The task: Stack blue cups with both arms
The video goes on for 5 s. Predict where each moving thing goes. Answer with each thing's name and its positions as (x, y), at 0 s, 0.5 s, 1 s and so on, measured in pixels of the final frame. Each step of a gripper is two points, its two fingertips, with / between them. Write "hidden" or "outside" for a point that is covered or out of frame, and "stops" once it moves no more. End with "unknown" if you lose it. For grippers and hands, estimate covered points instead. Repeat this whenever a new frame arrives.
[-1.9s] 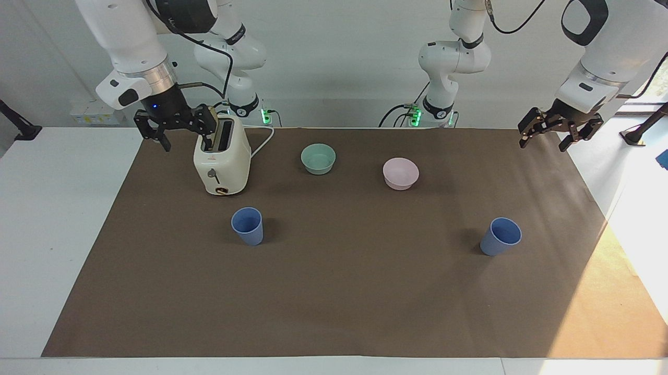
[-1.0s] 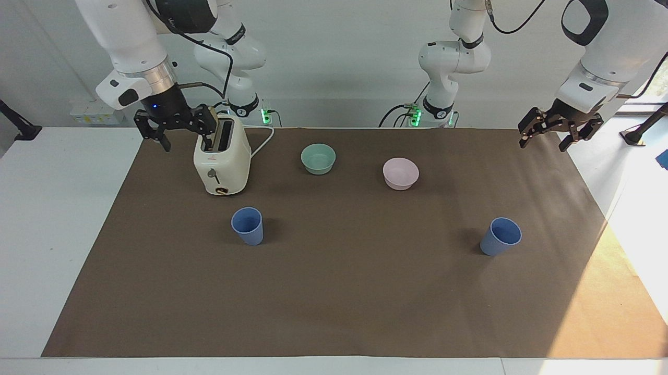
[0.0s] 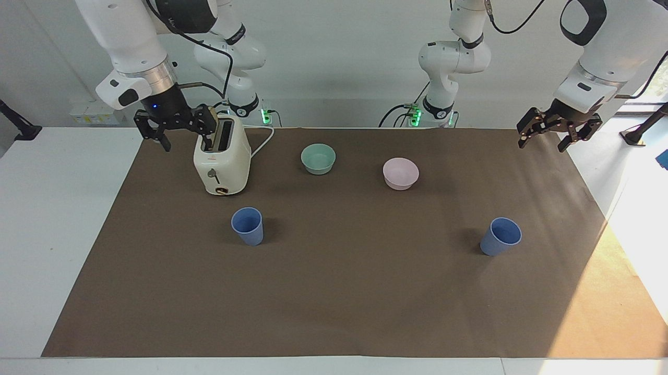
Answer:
robot's left gripper: (523, 146)/(560, 149) (522, 146)/(559, 149) (522, 146)/(559, 149) (522, 146)/(559, 149) (523, 147)/(560, 150) (525, 149)/(563, 152) (527, 162)/(565, 165) (524, 192)/(561, 194) (517, 211)/(551, 213) (512, 225)/(544, 226) (507, 235)/(537, 235)

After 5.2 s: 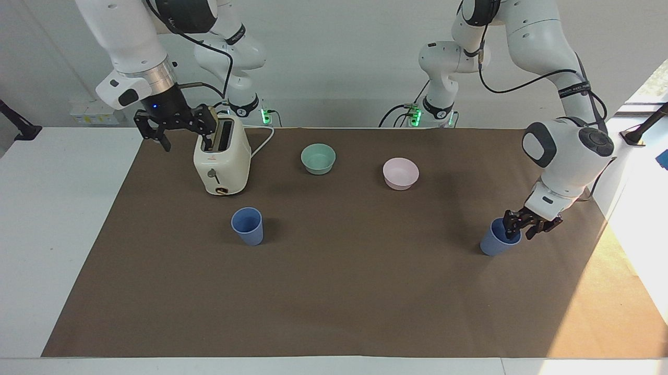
blue cup: (501, 236) (496, 234) (443, 229) (385, 217) (373, 216) stops
robot's left gripper: (509, 236)/(530, 237) (510, 235)/(512, 235) (453, 230)/(455, 229) (391, 215)/(392, 214) (380, 215)/(392, 214) (405, 211)/(434, 210) (477, 187)/(511, 189) (508, 164)/(544, 165) (526, 153)/(562, 154) stops
robot's right gripper: (170, 149)/(208, 145) (170, 149)/(208, 145) (170, 149)/(208, 145) (170, 149)/(208, 145) (170, 149)/(208, 145) (170, 149)/(208, 145) (170, 149)/(208, 145) (169, 155)/(205, 152) (187, 199)/(220, 197) (206, 223)/(237, 221) (218, 228)/(237, 226)

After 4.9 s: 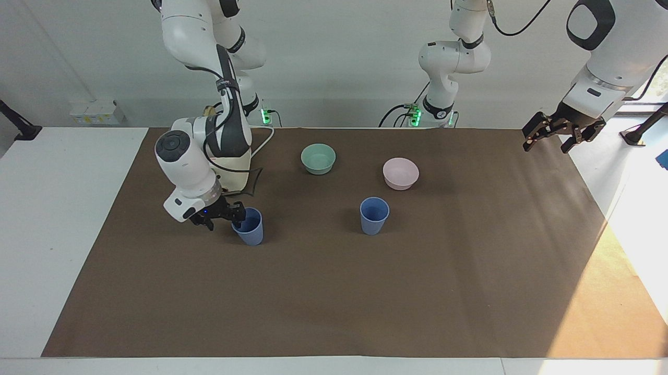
blue cup: (247, 226) (245, 225) (268, 219) (315, 203) (355, 192) (373, 194) (377, 199) (375, 211) stops
robot's right gripper: (212, 228)/(238, 225) (230, 228)/(233, 228) (250, 221)/(252, 221) (311, 197)/(313, 197) (347, 186)/(349, 185) (355, 196)/(357, 196) (362, 198)/(364, 198) (348, 202)/(369, 200) (256, 197)/(292, 195) (187, 161)/(227, 161) (172, 156)/(210, 157)

